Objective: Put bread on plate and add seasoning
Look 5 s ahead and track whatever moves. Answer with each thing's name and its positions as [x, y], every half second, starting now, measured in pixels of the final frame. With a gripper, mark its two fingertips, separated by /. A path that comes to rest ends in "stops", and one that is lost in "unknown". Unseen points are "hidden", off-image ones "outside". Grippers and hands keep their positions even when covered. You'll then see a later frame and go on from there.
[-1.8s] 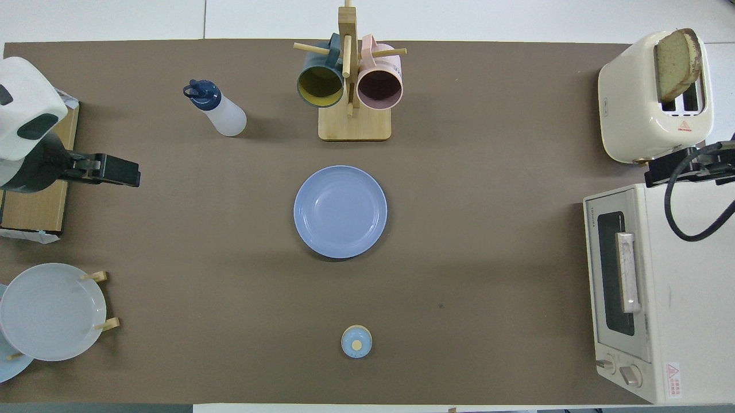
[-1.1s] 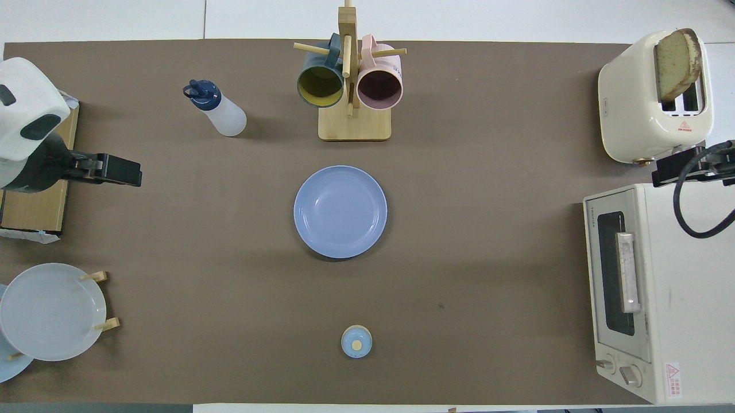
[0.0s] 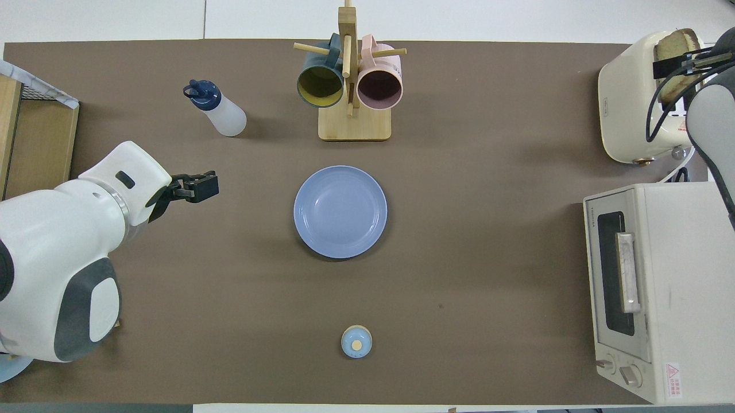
slice of bread: [674, 70] [674, 70] [674, 70] [674, 70] [674, 68] [670, 64] [615, 75] [491, 120] [383, 175] [328, 204] [331, 215]
robot's left gripper: [209, 174]/[158, 173] [226, 174]/[180, 172] [238, 165]/[195, 163] [246, 163]/[206, 161] [246, 153]/[206, 151] [248, 136]/[207, 138] [239, 123]/[198, 126] [244, 113]/[203, 116] [238, 104]/[197, 107] stops
robot's right gripper: [717, 55]/[659, 67] [732, 53]/[680, 63] [708, 57]/[677, 65] [707, 51]/[681, 59] [688, 52]/[682, 54] [706, 43]/[702, 45] [636, 46]/[631, 49] [506, 110]/[502, 111] [392, 173]/[388, 173] [330, 196]/[327, 196] [337, 209]/[334, 210]

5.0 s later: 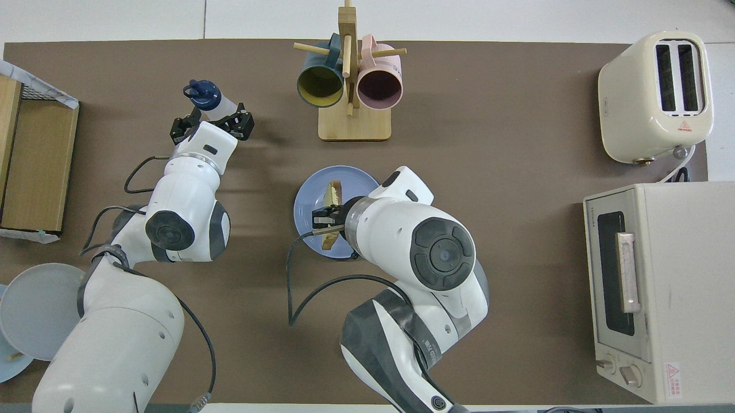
slice of bread: [332, 215] [335, 213] [339, 213] [343, 215] [349, 214] [356, 213] stops
squeeze bottle with blue cap: [218, 110] [217, 108] [217, 107] [216, 107] [213, 107] [209, 97] [196, 83] [188, 82] [190, 94] [194, 122] [206, 161]
robot's left gripper: [239, 104]/[198, 108] [232, 95]/[191, 99] [235, 96]/[194, 100] [232, 97]/[199, 99] [227, 96]/[205, 98] [222, 91]/[204, 92] [207, 72]/[187, 73] [202, 79]/[181, 76] [206, 96]/[187, 91] [208, 126]/[192, 115] [220, 174]/[209, 157]
robot's right gripper: [337, 209]/[334, 210] [344, 209]/[341, 209] [350, 212]/[347, 212] [362, 217]/[359, 218] [372, 211]/[369, 211] [383, 211]/[368, 212] [402, 208]/[361, 210] [410, 183]/[364, 183] [443, 180]/[392, 178] [491, 210]/[437, 206] [498, 219]/[443, 215]

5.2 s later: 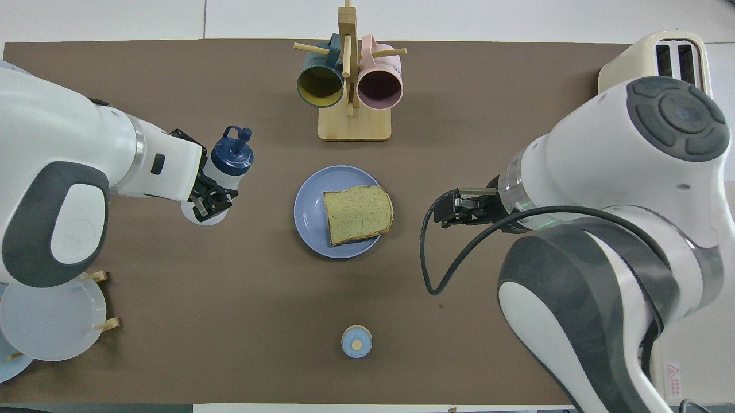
squeeze bottle with blue cap: [218, 180] [229, 230] [232, 243] [242, 246] stops
robot's left gripper: [232, 193]/[223, 175] [239, 246]/[236, 225] [240, 261]/[240, 238] [251, 268]/[250, 246] [252, 266]/[251, 244] stops
robot's right gripper: [500, 224]/[446, 221] [506, 221]/[452, 213] [467, 213]/[410, 198] [389, 229]/[330, 208] [343, 221]/[299, 185] [320, 236]/[279, 216] [319, 229]/[277, 217] [304, 216]/[271, 210] [299, 216]/[269, 212] [285, 218]/[276, 216] [285, 217]/[277, 216]

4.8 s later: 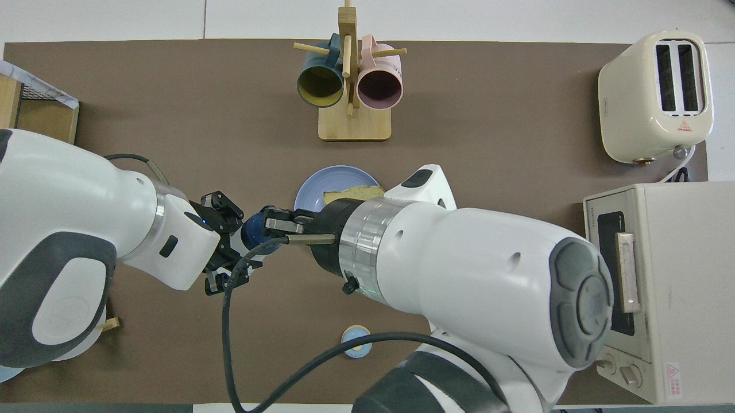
squeeze bottle with blue cap: [243, 245] [243, 244] [243, 242] [244, 240] [245, 237] [245, 238] [248, 240] [252, 242] [253, 242] [255, 242] [265, 248]
robot's right gripper: [285, 218]/[277, 216] [285, 216]/[277, 215] [285, 214]/[277, 212] [289, 211]/[281, 209] [286, 206]/[279, 203] [291, 203]/[284, 202] [302, 195]/[295, 194] [312, 186]/[304, 185] [349, 185]/[302, 174] [472, 178]/[415, 173] [583, 184]/[523, 181]

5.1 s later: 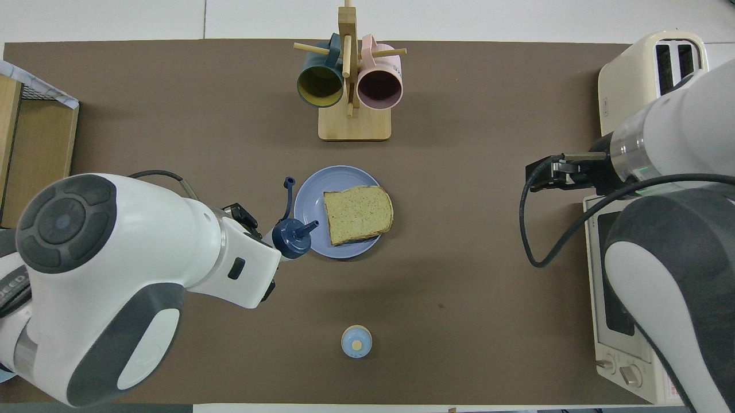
squeeze bottle with blue cap: [266, 249] [263, 247] [268, 242] [273, 235] hidden hidden [278, 228] [272, 228] [275, 229] [266, 212] [272, 218]
robot's left gripper: [271, 266]/[265, 247] [260, 261]/[254, 241] [260, 256]/[255, 237] [266, 249]/[262, 231] [267, 249]/[264, 231] [276, 236]/[274, 219] [268, 234]/[267, 217] [256, 237]/[255, 219] [257, 238]/[256, 221] [246, 217]/[244, 200] [253, 221]/[252, 203]
robot's right gripper: [596, 187]/[535, 184] [654, 182]/[592, 180] [636, 188]/[573, 190] [644, 188]/[581, 189] [660, 186]/[597, 186] [702, 180]/[641, 182] [701, 180]/[639, 182] [711, 182]/[649, 183] stops

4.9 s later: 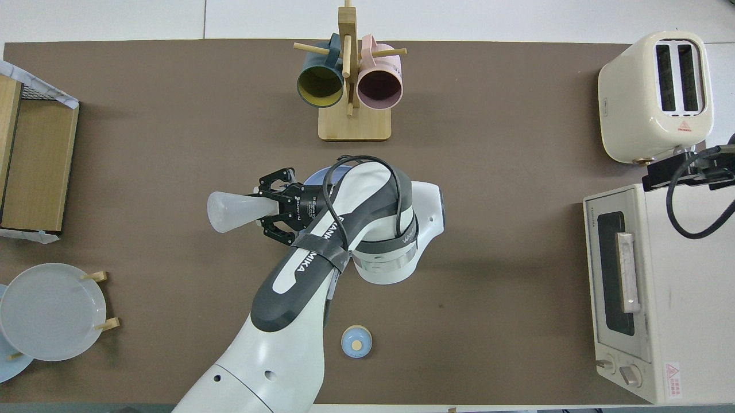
squeeze bottle with blue cap: [263, 208] [297, 244] [293, 243] [261, 203] [279, 214] [300, 236] [280, 217] [252, 189] [228, 185] [205, 169] [184, 143]
robot's left gripper: [245, 214]/[243, 197] [281, 250]/[281, 233] [278, 251]/[277, 233] [242, 207]/[240, 190] [257, 216]/[256, 198] [293, 251]/[293, 233] [265, 227]/[263, 209] [230, 191]/[226, 174] [223, 190]/[218, 172] [186, 182]/[175, 164] [167, 164]/[151, 148]

